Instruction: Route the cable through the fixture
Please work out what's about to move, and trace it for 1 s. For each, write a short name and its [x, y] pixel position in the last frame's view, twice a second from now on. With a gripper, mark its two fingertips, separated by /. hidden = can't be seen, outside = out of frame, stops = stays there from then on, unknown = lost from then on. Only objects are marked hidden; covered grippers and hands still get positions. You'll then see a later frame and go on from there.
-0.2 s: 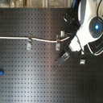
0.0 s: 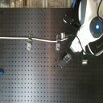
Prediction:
robot's right gripper: [78, 39]/[79, 38] [83, 39]/[83, 38] [81, 41]/[82, 40]

